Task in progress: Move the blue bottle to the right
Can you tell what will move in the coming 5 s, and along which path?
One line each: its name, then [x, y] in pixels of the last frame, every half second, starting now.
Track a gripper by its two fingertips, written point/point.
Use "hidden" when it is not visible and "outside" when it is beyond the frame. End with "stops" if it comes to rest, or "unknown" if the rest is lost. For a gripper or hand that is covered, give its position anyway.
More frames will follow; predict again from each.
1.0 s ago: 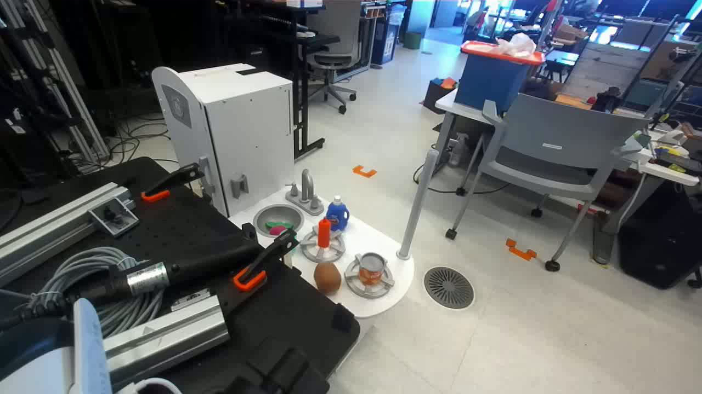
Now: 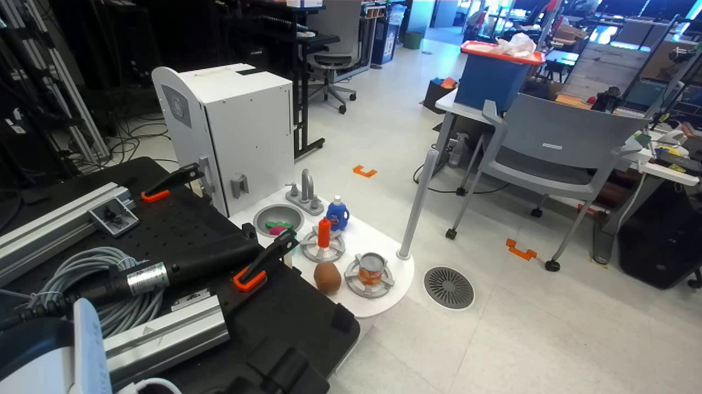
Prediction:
gripper: outside [156, 20]/outside [257, 78]/[234, 59] [307, 126]/[291, 109] [318, 169]/[307, 152] [332, 193]/[319, 179] [338, 198]/[325, 184] [338, 200]/[326, 186] [340, 201]/[328, 187] [337, 207]/[327, 193] [337, 207]/[331, 197]

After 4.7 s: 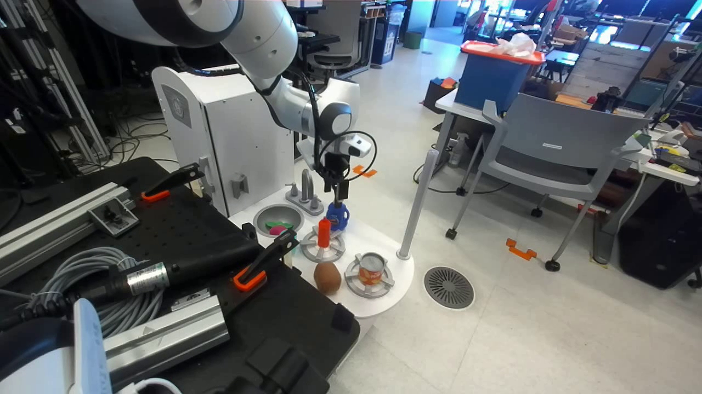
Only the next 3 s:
blue detergent bottle: [338, 214] [342, 216] [346, 218] [357, 213] [364, 228] [365, 231] [366, 235]
gripper: [337, 207]/[328, 193] [339, 207]/[335, 200] [343, 205]/[340, 201] [354, 201]/[353, 197] [362, 214]/[361, 210] [363, 218]/[364, 214] [364, 222]/[365, 217]

